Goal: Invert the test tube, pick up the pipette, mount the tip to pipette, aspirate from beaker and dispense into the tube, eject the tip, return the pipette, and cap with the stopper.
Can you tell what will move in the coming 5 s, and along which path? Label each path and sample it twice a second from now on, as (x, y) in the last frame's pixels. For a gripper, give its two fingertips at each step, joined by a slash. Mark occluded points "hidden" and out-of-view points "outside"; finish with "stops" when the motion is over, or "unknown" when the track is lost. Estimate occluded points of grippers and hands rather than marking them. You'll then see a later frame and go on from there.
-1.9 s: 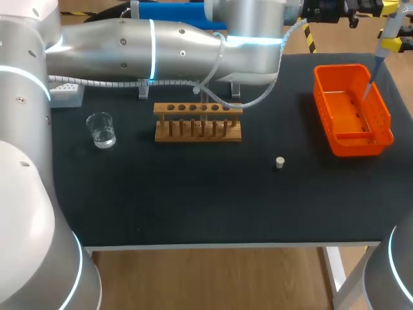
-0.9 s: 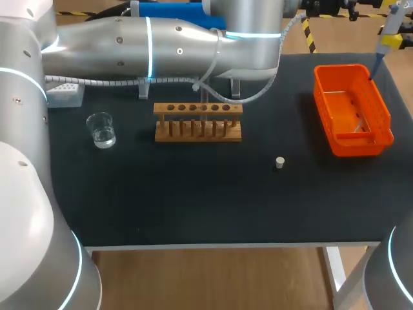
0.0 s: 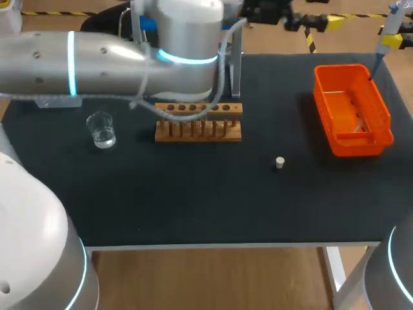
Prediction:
grey and blue pipette: (389, 33) (389, 33) (389, 33) (389, 33) (389, 33) (378, 35) (337, 42) (289, 50) (256, 58) (237, 63) (231, 64)
robot's left gripper: outside/(342, 20) (277, 23)/(285, 47) (240, 38)/(247, 62) (227, 44)/(234, 67) stops
robot's right gripper: (380, 38)/(377, 31) (380, 38)/(377, 31) (380, 38)/(377, 31) (380, 38)/(377, 32) (380, 38)/(377, 32) (373, 38)/(370, 32) (327, 48)/(324, 42) (274, 59)/(272, 53) (244, 67)/(241, 61) (224, 72)/(222, 66) (217, 72)/(215, 66)

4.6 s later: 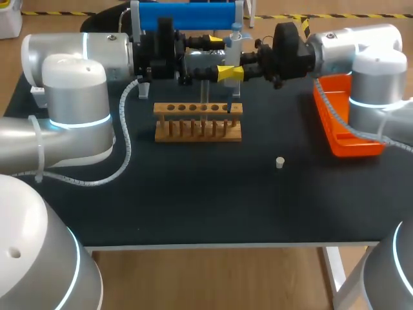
grey and blue pipette: (234, 63) (230, 64) (226, 65) (223, 66) stops
robot's left gripper: (227, 44)/(234, 67) (227, 44)/(234, 67) (227, 45)/(233, 65) (228, 49)/(232, 62) (229, 51)/(231, 58) stops
robot's right gripper: (223, 72)/(220, 66) (217, 72)/(214, 65) (214, 73)/(212, 66) (212, 75)/(210, 68) (211, 75)/(210, 68) (211, 76)/(209, 69) (226, 76)/(218, 53) (245, 54)/(245, 34) (222, 39)/(228, 20) (211, 32)/(220, 14) (207, 32)/(216, 14)

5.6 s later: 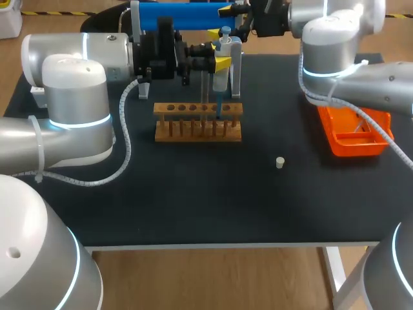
grey and blue pipette: (222, 67) (221, 66) (182, 48) (155, 38) (152, 34) (153, 34) (154, 34) (154, 34) stops
robot's left gripper: (229, 52)/(231, 58) (226, 50)/(228, 56) (181, 32)/(186, 38) (155, 22)/(161, 27) (153, 15)/(159, 19) (152, 11)/(159, 14) (151, 9)/(159, 10) (151, 9)/(159, 10) (150, 9)/(158, 10) (151, 9)/(159, 10) (152, 12)/(160, 12)

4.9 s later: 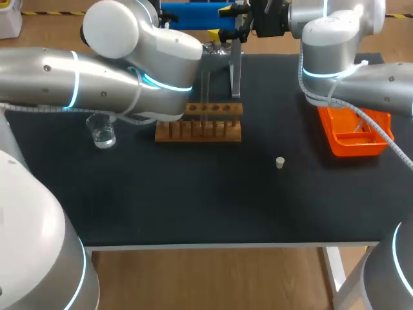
robot's left gripper: (152, 12)/(160, 12) (154, 13)/(162, 14) (153, 13)/(161, 13) (152, 13)/(160, 13) (153, 15)/(161, 15) (147, 14)/(170, 14) (145, 5)/(175, 6) (150, 3)/(181, 7) (160, 11)/(187, 25) (178, 32)/(193, 54) (192, 48)/(195, 71)

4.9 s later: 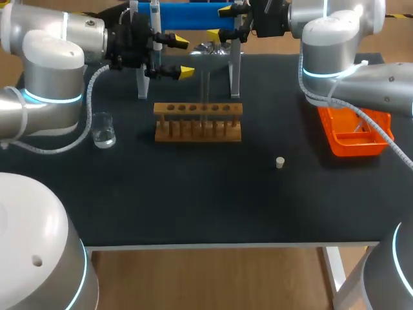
robot's left gripper: (190, 46)/(194, 69) (203, 56)/(205, 78) (205, 68)/(211, 88) (210, 76)/(216, 95) (212, 77)/(218, 97) stops
robot's right gripper: (207, 33)/(216, 15) (207, 33)/(216, 15) (207, 33)/(216, 15) (207, 33)/(216, 15) (207, 33)/(216, 15) (207, 33)/(216, 15) (207, 33)/(216, 15) (219, 42)/(228, 23) (258, 82)/(268, 64) (285, 119)/(295, 97) (287, 150)/(299, 128)

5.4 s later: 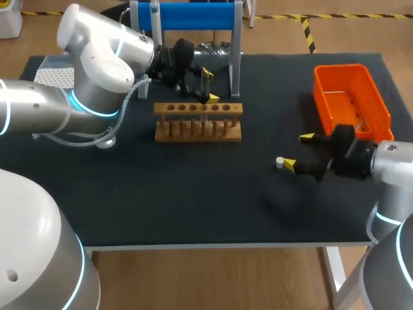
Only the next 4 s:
robot's right gripper: (283, 160)/(297, 140) (278, 169)/(292, 149) (273, 170)/(287, 151) (273, 169)/(284, 155) (271, 168)/(279, 157) (271, 165)/(278, 156) stops

